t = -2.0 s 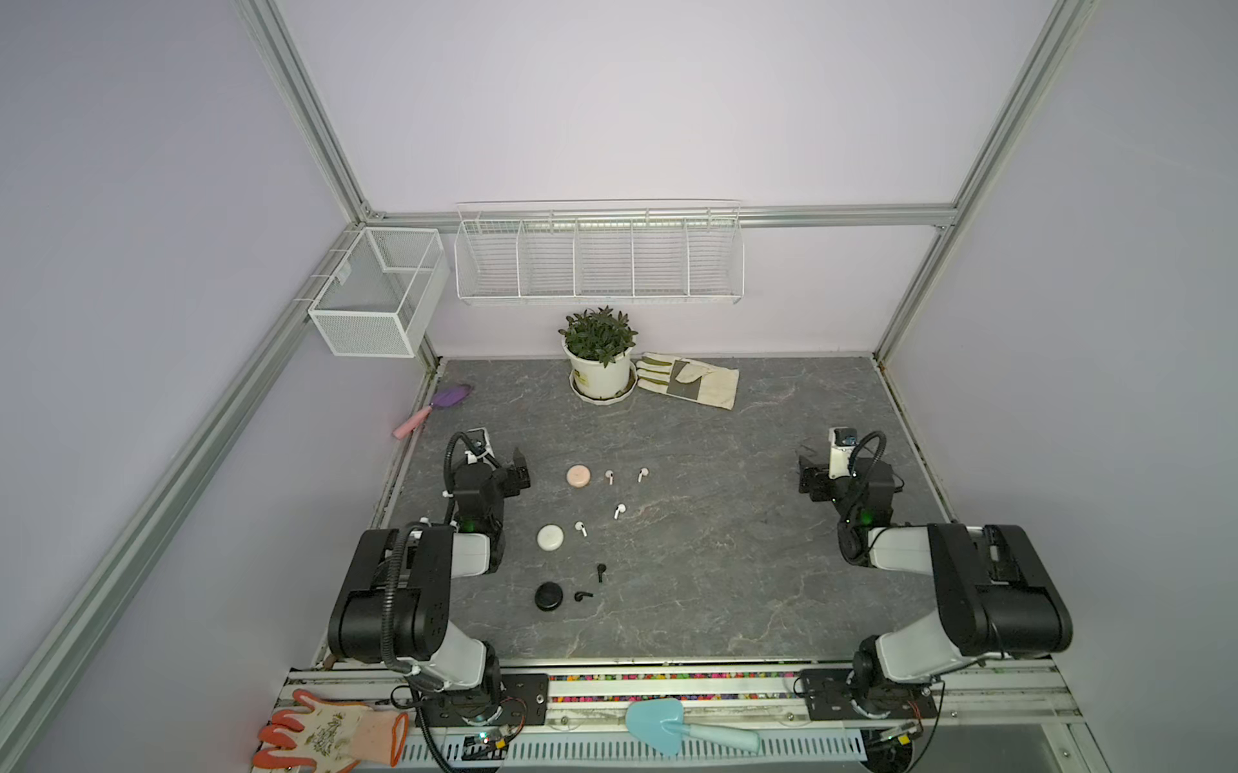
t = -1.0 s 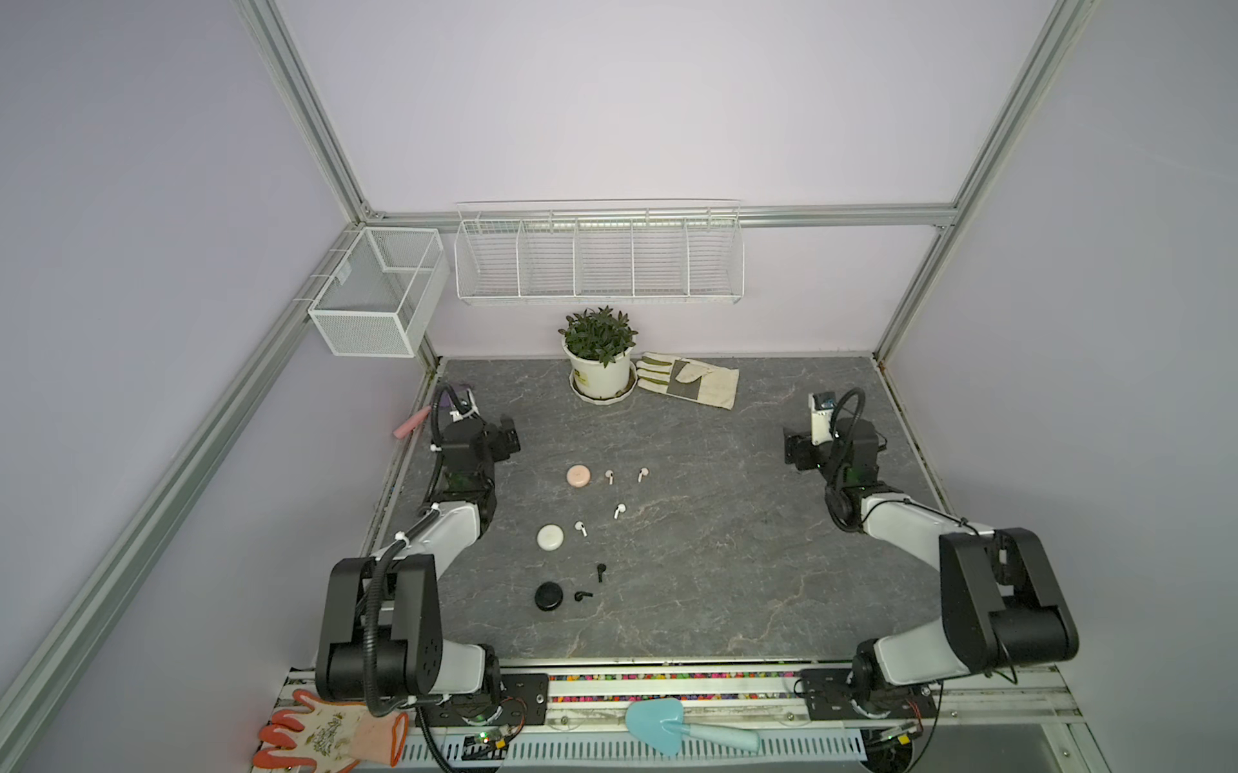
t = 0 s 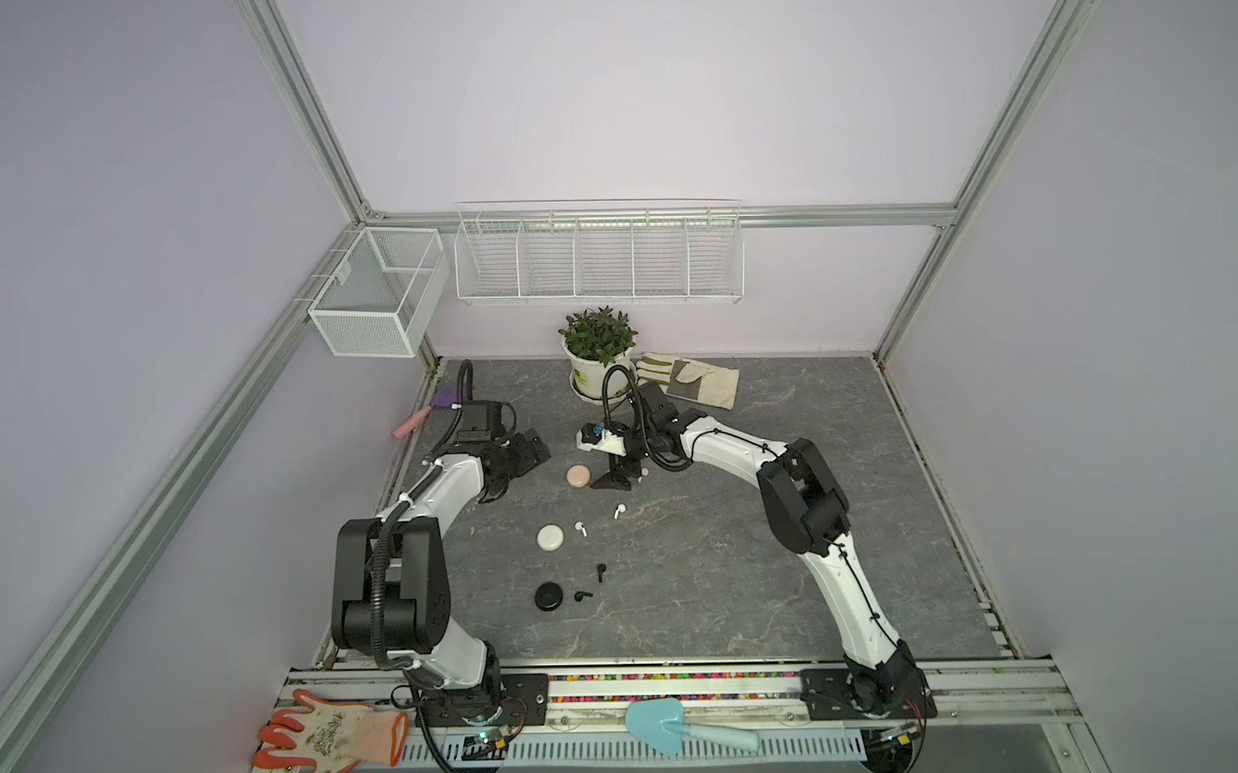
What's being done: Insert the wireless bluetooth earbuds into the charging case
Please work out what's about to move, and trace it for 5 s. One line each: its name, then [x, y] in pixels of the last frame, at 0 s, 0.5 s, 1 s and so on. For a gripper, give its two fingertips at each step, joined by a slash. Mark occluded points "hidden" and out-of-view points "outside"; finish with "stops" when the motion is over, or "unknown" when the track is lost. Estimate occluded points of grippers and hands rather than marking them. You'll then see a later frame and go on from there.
left gripper: [549, 454]/[532, 431] [549, 457]/[531, 435] [549, 460]/[530, 438] [549, 463]/[530, 442] [549, 467]/[530, 446] [548, 466]/[529, 445] [547, 466]/[528, 444] [548, 467]/[529, 447] [554, 474]/[534, 451] [566, 477]/[548, 459] [577, 478]/[564, 462]
right gripper: [590, 483]/[611, 470] [583, 487]/[600, 470] [577, 491]/[589, 470] [573, 492]/[582, 468] [573, 488]/[581, 466] [573, 487]/[580, 466] [571, 484]/[580, 466] [571, 482]/[581, 464] [572, 477]/[584, 456] stops

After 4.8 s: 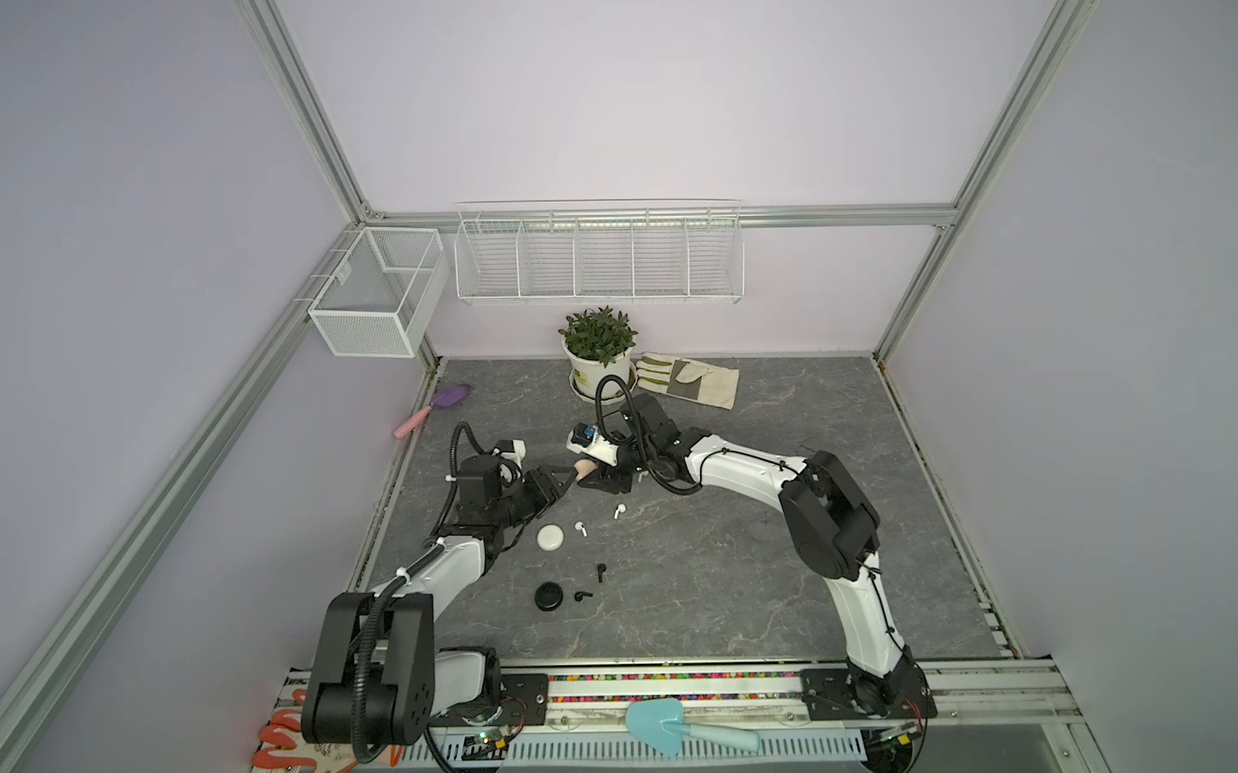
pink charging case: [586, 468] [584, 466] [582, 466] [594, 466] [624, 462] [642, 458] stops
left gripper: [575, 479]/[559, 464] [580, 475]/[571, 460] [580, 475]/[573, 460] [592, 473]/[584, 460] [623, 472]/[616, 462] [641, 471]/[634, 463] [640, 470]/[632, 462] [644, 484]/[630, 464] [652, 485]/[637, 461] stops
right gripper: [578, 481]/[592, 460] [578, 479]/[590, 458] [576, 477]/[588, 458] [586, 481]/[600, 458] [625, 472]/[630, 447] [649, 467]/[648, 443] [650, 467]/[648, 446] [656, 467]/[655, 449] stops

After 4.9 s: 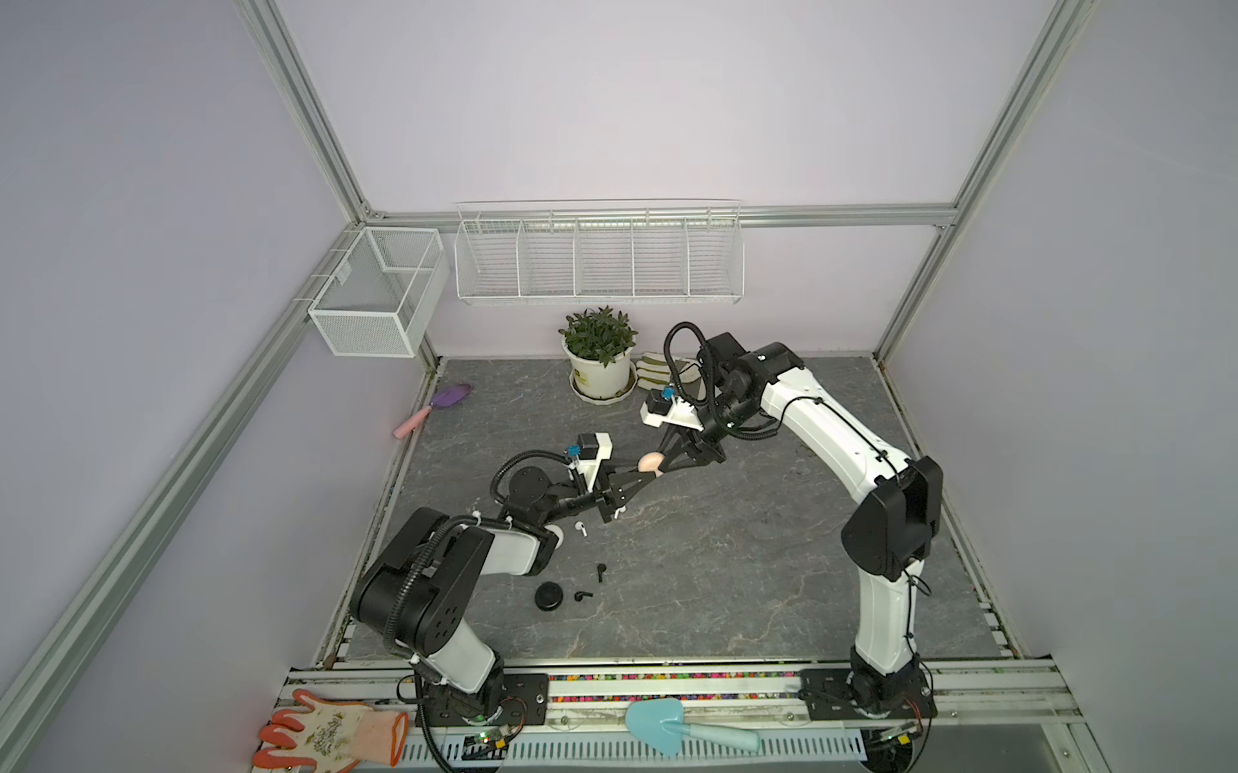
right gripper: [658, 470]/[658, 452] [656, 471]/[660, 456] [655, 470]/[661, 457] [652, 465]/[659, 455] [650, 458]/[657, 451] [649, 456]/[656, 450] [649, 465]/[656, 459] [649, 466]/[656, 459] [646, 460]/[653, 455] [643, 449]/[650, 444] [637, 432]/[646, 432]

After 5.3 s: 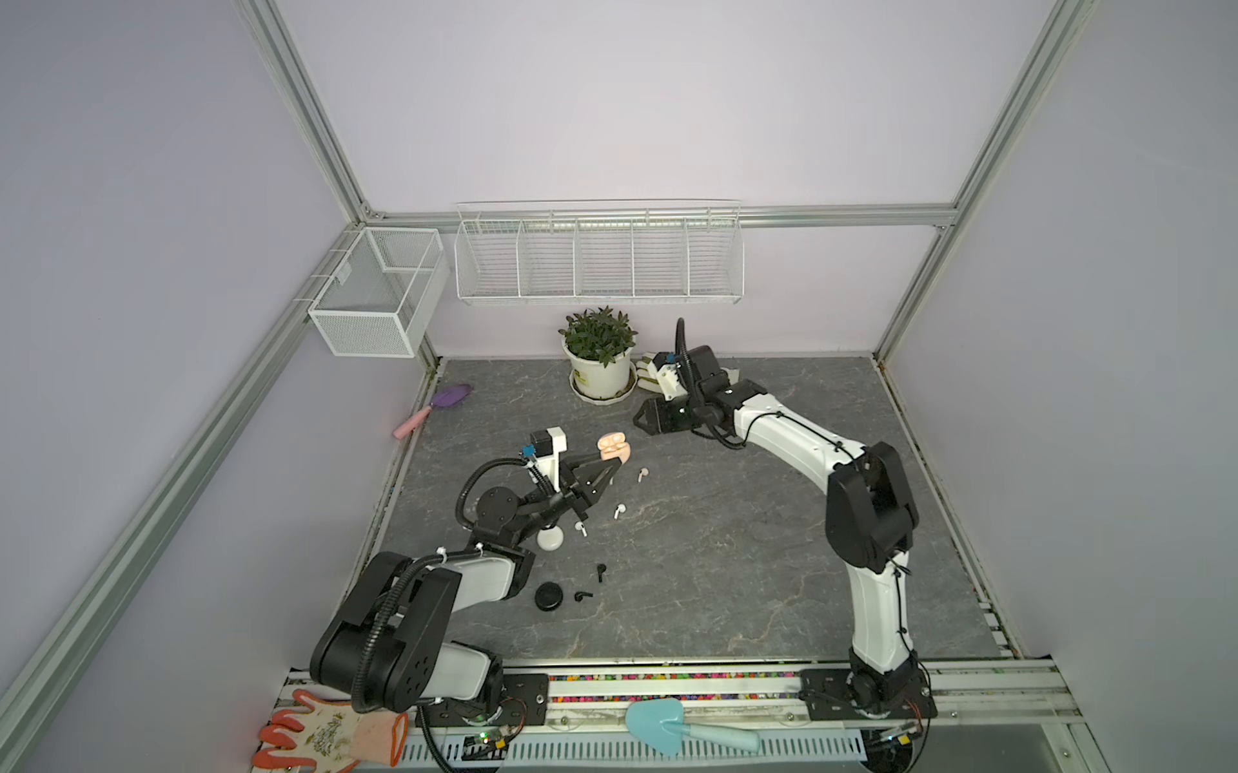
right gripper: [632, 421]/[644, 429] [616, 449]/[628, 455] [603, 473]/[615, 477] stops

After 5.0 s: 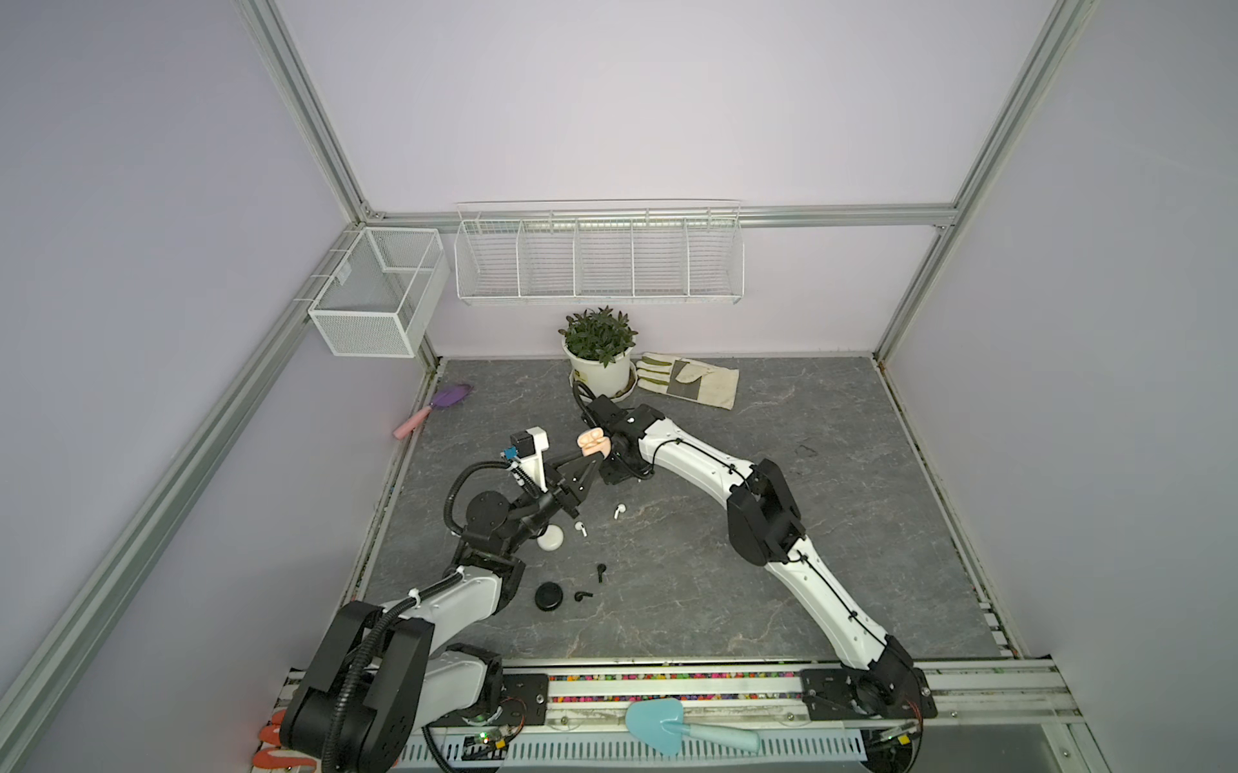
pink charging case: [594, 443] [594, 443] [592, 441] [592, 443] [594, 445] [597, 448] [610, 455] stops
left gripper: [602, 454]/[590, 450] [602, 454]/[590, 450] [600, 453]/[588, 449] [600, 455]/[588, 451] [602, 456]/[590, 453] [604, 459]/[592, 456] [616, 467]/[605, 463] stops
right gripper: [604, 479]/[611, 481] [604, 479]/[611, 481] [604, 481]/[611, 483] [605, 483]/[612, 485] [612, 482]/[620, 484] [630, 492]/[638, 494] [655, 515]/[663, 518] [665, 524]/[673, 528] stops

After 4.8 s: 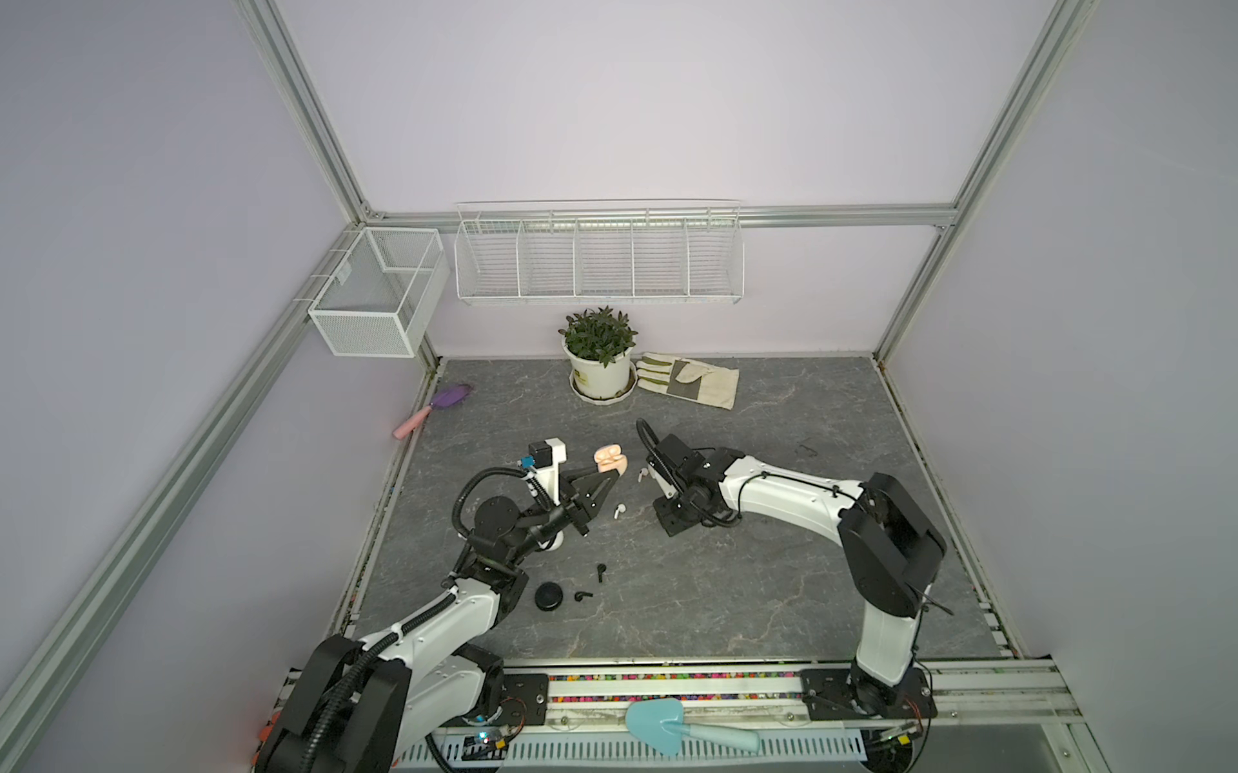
right gripper: [665, 530]/[673, 533] [663, 523]/[671, 528] [660, 517]/[670, 523] [658, 516]/[669, 522] [658, 516]/[669, 522] [658, 516]/[667, 522] [658, 516]/[667, 522] [659, 516]/[666, 521] [660, 516]/[665, 520] [663, 504]/[669, 507] [669, 494]/[675, 495]

